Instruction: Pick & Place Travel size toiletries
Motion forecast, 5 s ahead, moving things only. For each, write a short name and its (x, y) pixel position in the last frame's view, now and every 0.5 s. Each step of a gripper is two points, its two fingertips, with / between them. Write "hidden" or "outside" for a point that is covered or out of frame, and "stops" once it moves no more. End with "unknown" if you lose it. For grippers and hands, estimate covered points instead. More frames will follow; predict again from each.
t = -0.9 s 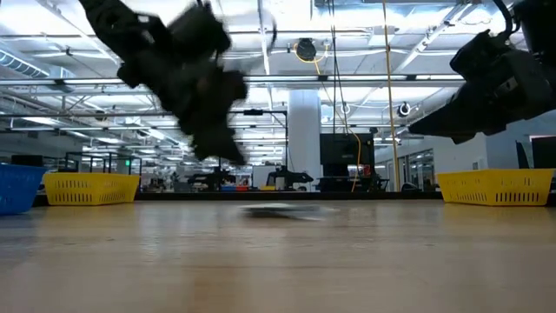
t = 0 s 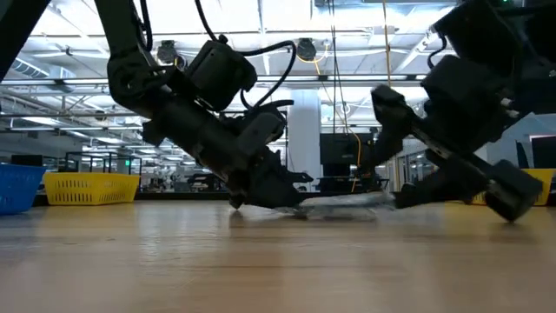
robot's left gripper: (301, 218)/(301, 218) (306, 197)/(307, 196) (286, 145)/(287, 144) (307, 188)/(309, 188) (310, 188)/(311, 188) (310, 187)/(312, 187) (311, 182)/(312, 182) (308, 127)/(310, 126) (267, 110)/(268, 109) (206, 111)/(207, 111) (157, 95)/(157, 94)
robot's right gripper: (391, 204)/(364, 176) (363, 168)/(359, 163) (398, 84)/(397, 84) outside outside outside (451, 74)/(442, 91) (453, 53)/(452, 54) (447, 79)/(447, 79) (439, 95)/(439, 95) (438, 97)/(438, 97)

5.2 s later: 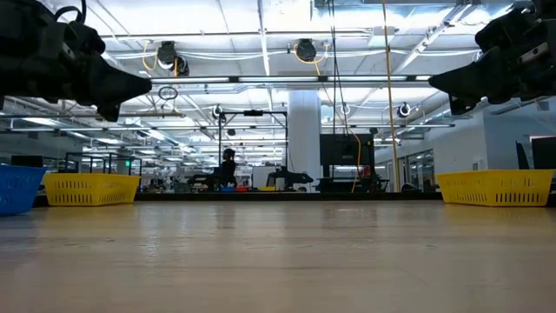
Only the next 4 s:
robot's left gripper: (153, 85)/(153, 84) (143, 81)/(142, 80) (128, 74)/(126, 73) (130, 72)/(128, 71) stops
robot's right gripper: (438, 97)/(438, 97) (438, 97)/(438, 97) (438, 97)/(438, 97) (438, 97)/(438, 97) (438, 97)/(438, 97) (451, 83)/(450, 83) stops

